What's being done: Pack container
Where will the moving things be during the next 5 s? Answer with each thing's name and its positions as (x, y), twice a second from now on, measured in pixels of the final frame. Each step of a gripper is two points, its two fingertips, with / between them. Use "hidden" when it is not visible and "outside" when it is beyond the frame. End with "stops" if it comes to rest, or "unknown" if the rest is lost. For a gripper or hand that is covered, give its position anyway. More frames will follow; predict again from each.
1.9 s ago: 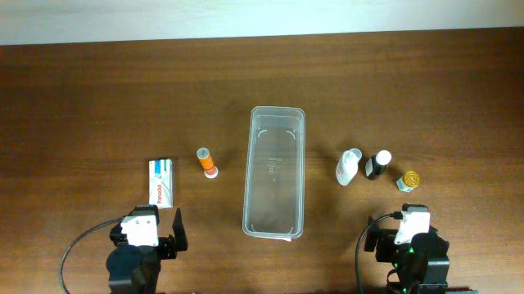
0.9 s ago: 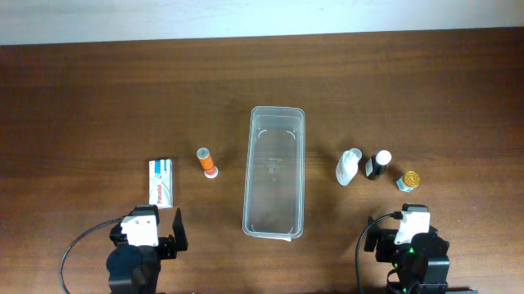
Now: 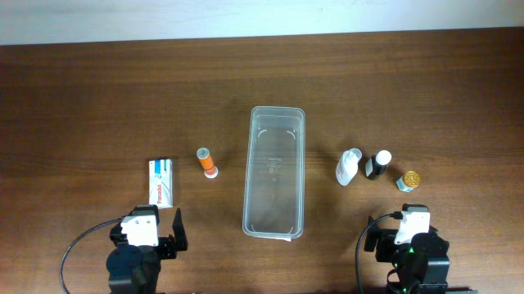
white bottle with clear cap: (349, 167) (349, 167) (349, 167) (349, 167) (349, 167) (349, 167) (349, 167) (349, 167) (338, 140) (280, 138) (267, 139)
robot's right gripper: (371, 218)/(411, 220) (371, 218)/(411, 220) (363, 202)/(403, 200) (352, 191)/(388, 178) (356, 146)/(394, 146) (336, 154)/(371, 159) (339, 158)/(359, 160) (345, 158)/(352, 159) (344, 132)/(350, 132) (276, 135)/(282, 134) (264, 130)/(269, 129)

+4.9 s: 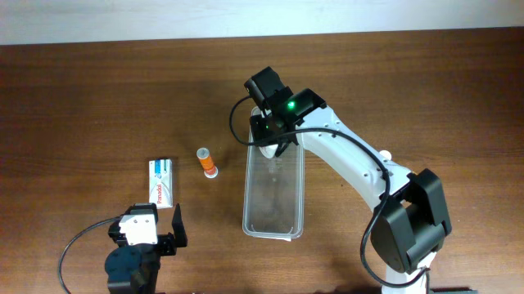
dark bottle with white cap: (377, 165) (377, 165) (377, 165) (377, 165) (377, 165) (377, 169) (357, 161) (302, 139) (283, 135) (280, 135) (278, 136)
robot's right gripper: (265, 133)/(270, 132) (257, 129)/(273, 126) (299, 125)/(333, 121) (377, 138)/(409, 146) (377, 150)/(398, 156) (376, 157)/(385, 160) (366, 148)/(373, 149) (299, 130)/(304, 130) (281, 128)/(287, 128) (275, 131)/(295, 131) (361, 117)/(406, 127)

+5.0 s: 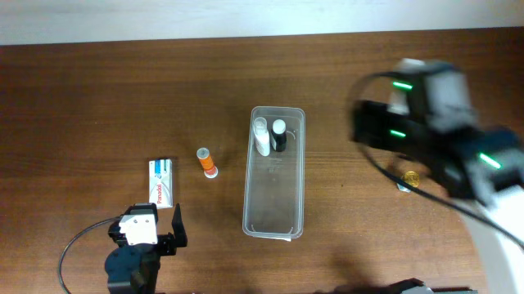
robot's right gripper: (361, 117)/(406, 127) (406, 141)/(455, 162) (381, 161)/(419, 175) (392, 169)/(424, 186) (389, 166)/(419, 182) (396, 168)/(423, 184) (394, 172)/(416, 185) (398, 183)/(410, 190) (397, 156)/(424, 169) (392, 166)/(420, 178) (397, 174)/(418, 184)

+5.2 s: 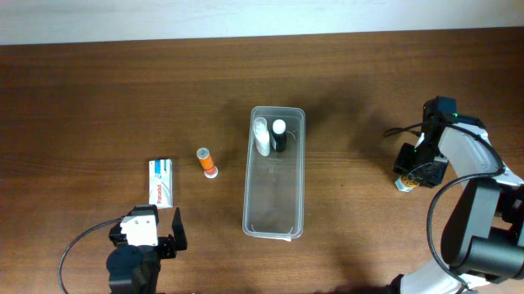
small jar with gold lid: (407, 181) (406, 181) (403, 185) (348, 159) hidden hidden (272, 167) stops
robot's left gripper: (135, 214)/(177, 211) (135, 214)/(177, 211) (135, 214)/(177, 211) (135, 214)/(177, 211) (135, 214)/(177, 211) (135, 214)/(177, 211) (135, 214)/(177, 211) (135, 214)/(177, 211) (135, 213)/(177, 210) (136, 202)/(179, 199) (129, 140)/(174, 136)
robot's right gripper: (398, 175)/(416, 183) (402, 176)/(411, 180) (398, 177)/(407, 182) (355, 146)/(366, 147) (275, 154)/(285, 150) (260, 166)/(269, 162) (256, 163)/(271, 158) (265, 149)/(286, 142) (367, 132)/(413, 145) (404, 136)/(445, 162) (404, 136)/(444, 162)

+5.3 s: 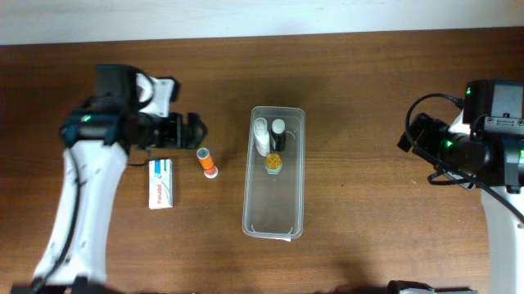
orange tube: (207, 163) (207, 163) (207, 163) (207, 152) (251, 149) (282, 151) (285, 152) stops
robot's left gripper: (168, 131)/(206, 131) (194, 148)/(224, 154) (200, 153)/(209, 154) (196, 153)/(206, 155) (250, 138)/(259, 143) (285, 137)/(293, 142) (289, 137)/(297, 142) (286, 138)/(298, 146) (277, 129)/(300, 143) (200, 123)/(228, 130) (159, 170)/(192, 168)

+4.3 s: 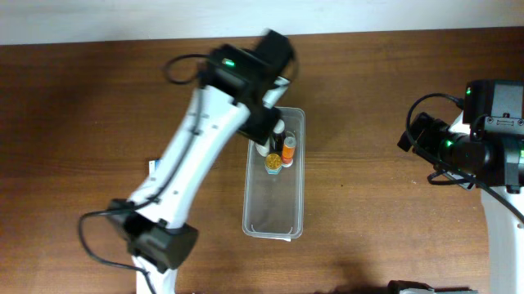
white Panadol box: (161, 184) (161, 184) (161, 184) (161, 183) (163, 179) (182, 181) (226, 189) (269, 198) stops
robot's left gripper: (240, 123)/(265, 136) (165, 147)/(196, 147) (145, 184)/(177, 179) (151, 189)/(179, 185) (159, 186)/(174, 184) (162, 161)/(171, 160) (229, 169)/(240, 171) (267, 191)/(279, 193) (262, 192)/(287, 196) (150, 153)/(196, 144) (95, 169)/(147, 150)

